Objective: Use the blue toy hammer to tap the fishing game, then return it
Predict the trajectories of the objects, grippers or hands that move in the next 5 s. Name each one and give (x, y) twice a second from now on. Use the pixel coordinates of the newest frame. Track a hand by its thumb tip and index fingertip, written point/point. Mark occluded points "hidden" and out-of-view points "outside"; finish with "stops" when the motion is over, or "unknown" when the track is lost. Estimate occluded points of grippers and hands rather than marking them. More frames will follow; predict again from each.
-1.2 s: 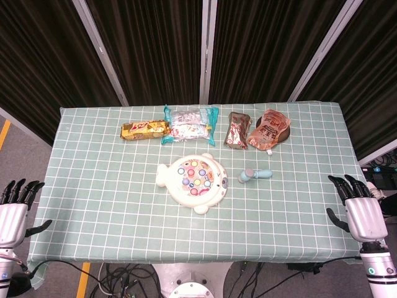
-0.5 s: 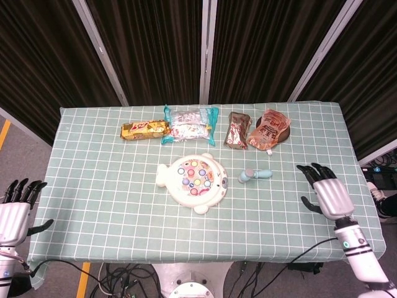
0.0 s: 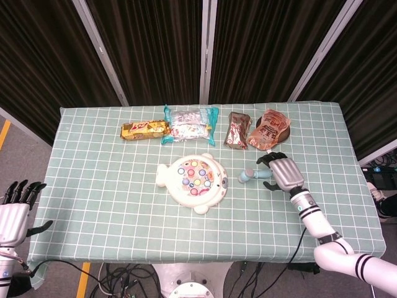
blue toy hammer: (254, 175) (254, 175) (254, 174) (254, 173) (253, 170) (238, 171) (219, 175) (211, 176) (205, 174) (198, 174) (197, 170)
left robot hand: (53, 221)/(46, 184) (52, 222)/(46, 185) (50, 222)/(44, 185) (49, 222)/(43, 185) (49, 222)/(43, 185) (50, 223)/(43, 185) (50, 223)/(43, 186) (49, 224)/(41, 187) stops
right robot hand: (264, 182)/(257, 163) (254, 180)/(251, 167) (252, 178)/(251, 168) (251, 176)/(251, 167) (250, 173)/(250, 165) (236, 174)/(234, 166) (219, 178)/(214, 169) (211, 178)/(205, 170) (205, 177)/(198, 168) (198, 176)/(191, 167) (196, 172)/(190, 163)

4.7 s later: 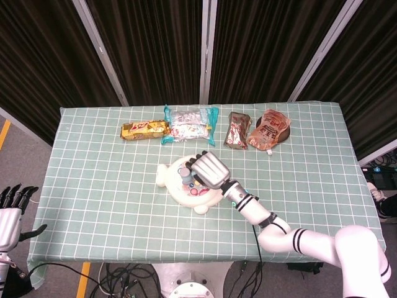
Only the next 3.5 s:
blue toy hammer: (194, 174) (198, 168) (210, 166) (220, 160) (248, 165) (255, 171) (257, 174) (257, 174)
left robot hand: (47, 225)/(38, 188) (47, 225)/(38, 188) (47, 225)/(38, 188) (47, 225)/(39, 188) (49, 225)/(41, 188) (50, 225)/(43, 187) (50, 225)/(43, 187) (53, 222)/(46, 185)
right robot hand: (194, 176)/(187, 167) (198, 169)/(192, 161) (210, 169)/(203, 160) (218, 163)/(213, 154) (246, 167)/(244, 159) (253, 174)/(251, 165) (254, 177)/(247, 164) (277, 179)/(271, 155)

